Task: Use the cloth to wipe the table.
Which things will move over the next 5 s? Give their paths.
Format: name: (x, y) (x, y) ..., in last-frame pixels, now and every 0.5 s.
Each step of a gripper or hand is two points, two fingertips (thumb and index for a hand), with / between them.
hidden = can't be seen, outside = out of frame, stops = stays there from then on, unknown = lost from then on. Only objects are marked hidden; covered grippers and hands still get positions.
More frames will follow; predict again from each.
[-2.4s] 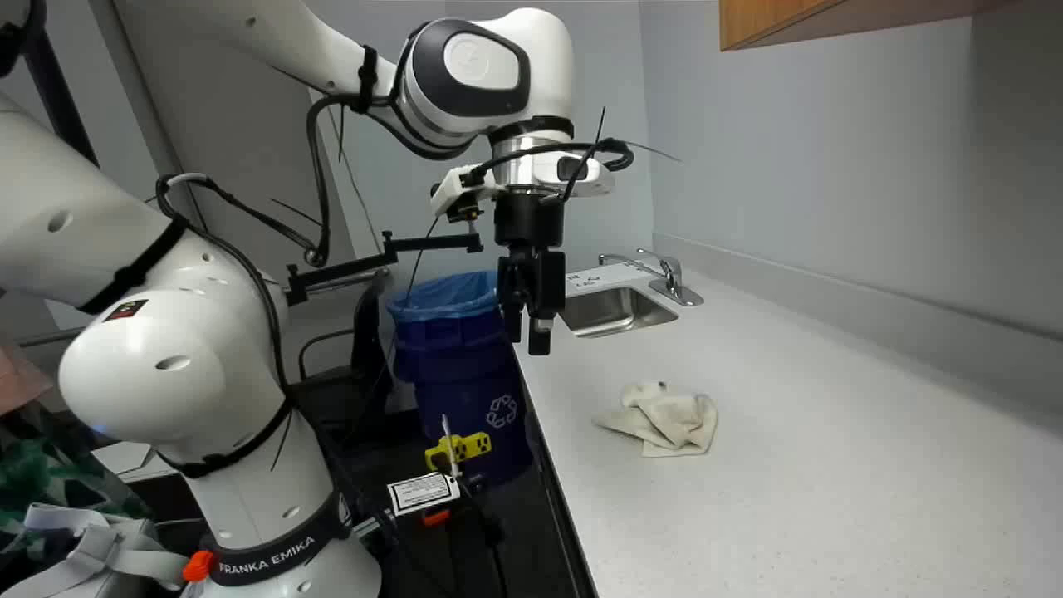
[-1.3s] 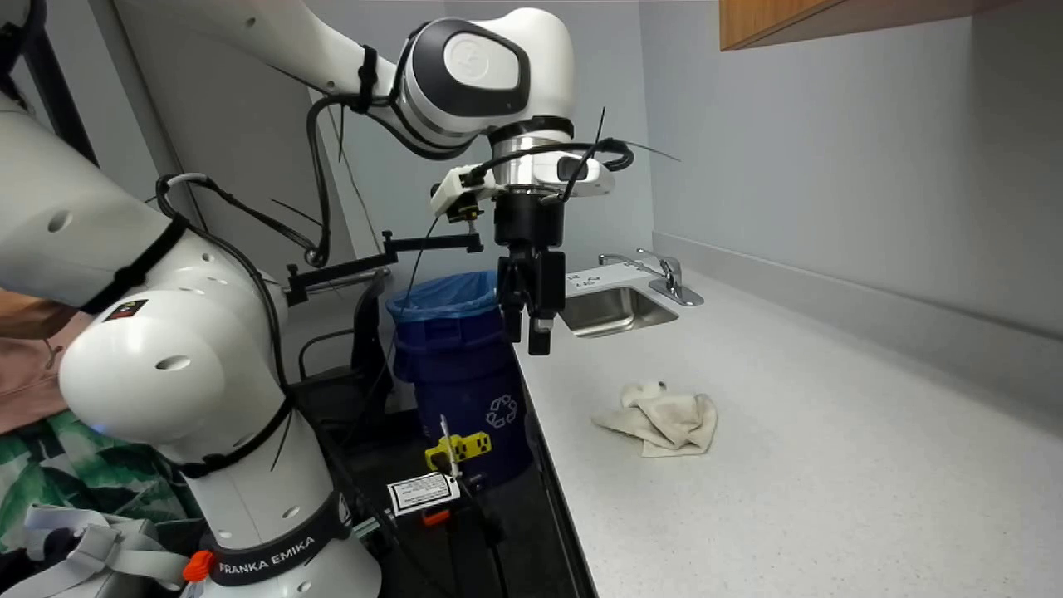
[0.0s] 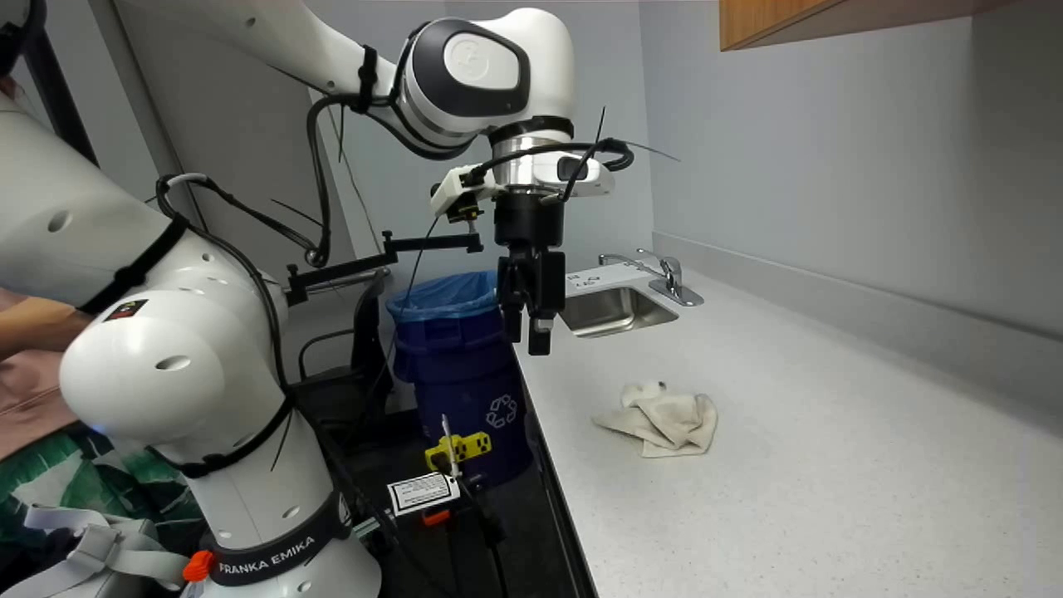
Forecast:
off-white cloth: (663, 419) (663, 419) (663, 419) (663, 419) (663, 419) (663, 419) (663, 419) (663, 419) (663, 418) (663, 415) (664, 389)
human hand holding controller: outside outside outside outside (103, 324)/(120, 334) outside (159, 420)/(173, 439) (165, 440)/(176, 458) (176, 437)/(189, 455) outside outside
gripper: (540, 353)/(514, 343) (539, 350)/(513, 341) (578, 334)/(545, 326) (608, 336)/(573, 325) (610, 338)/(575, 327) (641, 343)/(604, 330) (652, 377)/(616, 360) (667, 409)/(634, 385) (676, 428)/(648, 399) (669, 421)/(652, 401) (667, 386)/(663, 383)

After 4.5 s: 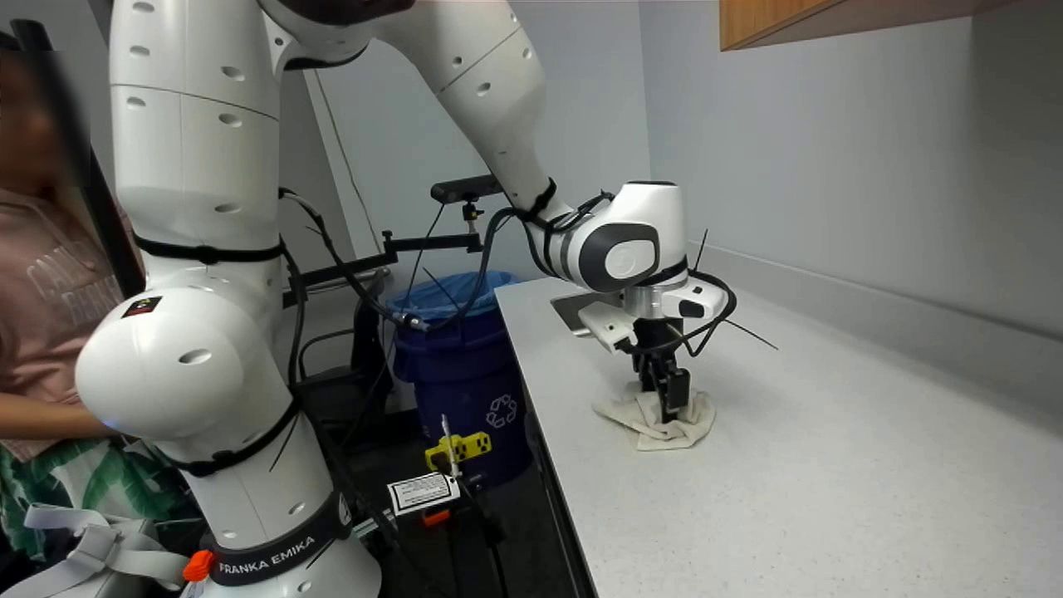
off-white cloth: (663, 417) (664, 391) (673, 339) (706, 316) (747, 339) (735, 362) (706, 364) (646, 379) (610, 391) (640, 384) (709, 341)
human hand holding controller: outside outside outside outside (307, 380)/(322, 387) outside outside outside (113, 389)/(131, 405) outside (322, 345)/(348, 344)
gripper: (670, 422)/(651, 401) (667, 391)/(662, 387) (677, 314)/(674, 313) (710, 296)/(707, 295) (751, 325)/(748, 324) (737, 363)/(735, 361) (709, 367)/(706, 364) (644, 381)/(642, 378) (605, 396)/(603, 394) (640, 386)/(637, 384) (723, 322)/(720, 321)

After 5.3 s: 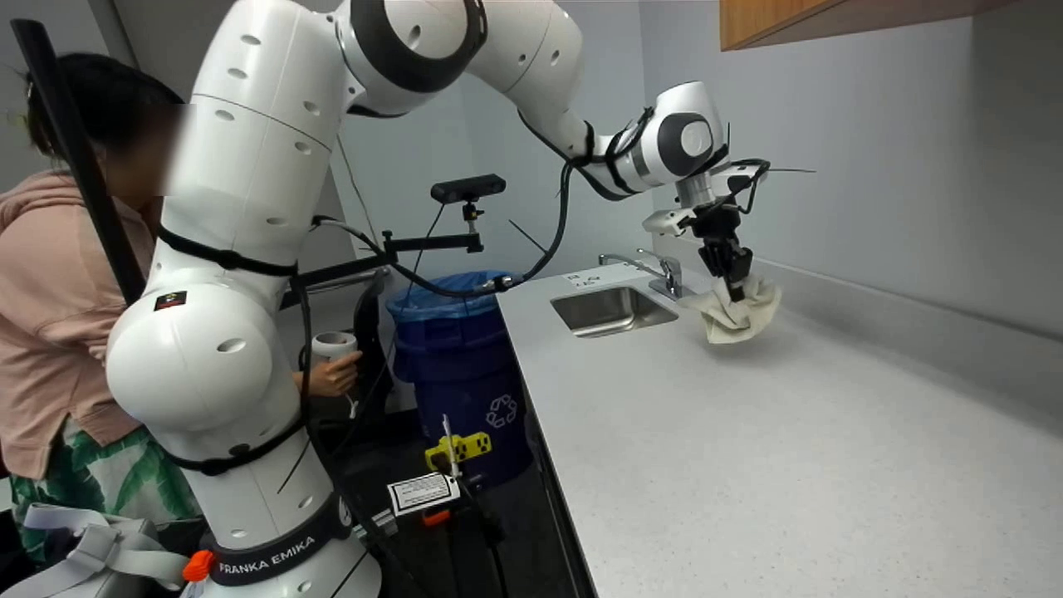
off-white cloth: (734, 311) (745, 340) (736, 352) (704, 351) (651, 362) (614, 379) (617, 389) (664, 366) (730, 324) (759, 332) (753, 358)
human hand holding controller: (334, 355)/(360, 355) (311, 385)/(329, 391) outside outside (126, 394)/(141, 410) (115, 399)/(134, 415) outside outside (328, 360)/(353, 359) (329, 385)/(352, 385) outside
gripper: (739, 300)/(736, 299) (751, 330)/(749, 329) (739, 355)/(737, 353) (708, 355)/(706, 353) (657, 366)/(655, 364) (617, 384)/(616, 382) (608, 396)/(606, 394) (672, 361)/(669, 359) (737, 308)/(733, 307) (768, 326)/(765, 325) (761, 360)/(758, 358)

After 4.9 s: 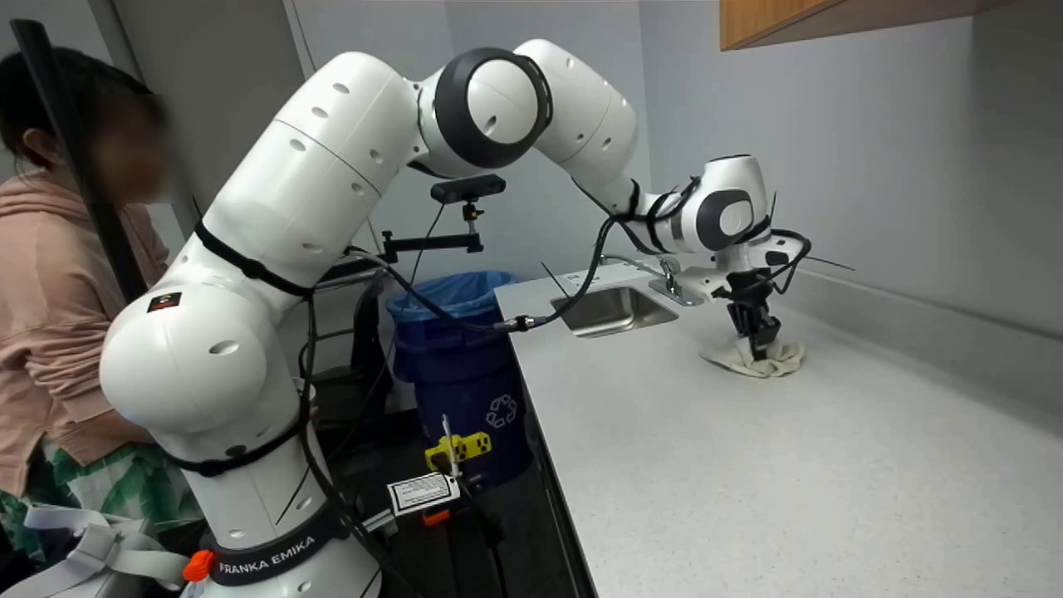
off-white cloth: (756, 357) (742, 359) (684, 369) (629, 388) (615, 395) (697, 345) (743, 321) (734, 337) (726, 354) (689, 367) (653, 381)
human hand holding controller: outside outside (98, 390)/(123, 405) (76, 389)/(106, 400) outside (305, 343)/(328, 340) (340, 380)/(369, 380) outside outside outside (25, 426)/(58, 434)
gripper: (761, 360)/(758, 359) (748, 363)/(746, 361) (687, 373)/(685, 371) (626, 397)/(624, 394) (613, 402)/(611, 400) (708, 321)/(705, 320) (749, 313)/(746, 311) (741, 339)/(739, 337) (728, 360)/(726, 358) (690, 374)/(688, 372) (654, 387)/(653, 384)

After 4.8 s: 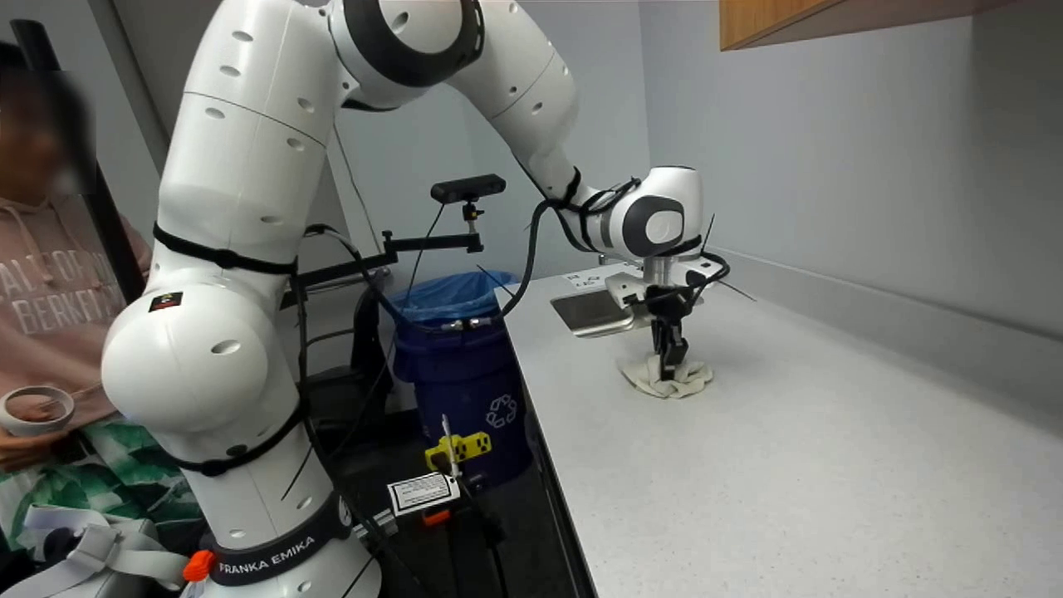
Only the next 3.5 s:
off-white cloth: (668, 375) (631, 390) (603, 410) (632, 413) (646, 405) (644, 413) stops
human hand holding controller: (33, 425)/(68, 434) (15, 425)/(47, 434) (43, 404)/(80, 409) (66, 380)/(98, 387) (76, 349)/(109, 353) (75, 313)/(116, 309) (40, 297)/(93, 292) outside
gripper: (669, 381)/(667, 379) (630, 397)/(629, 394) (600, 416)/(600, 413) (637, 429)/(637, 426) (646, 392)/(645, 388) (644, 366)/(630, 350) (624, 338)/(603, 323) (613, 330)/(592, 317)

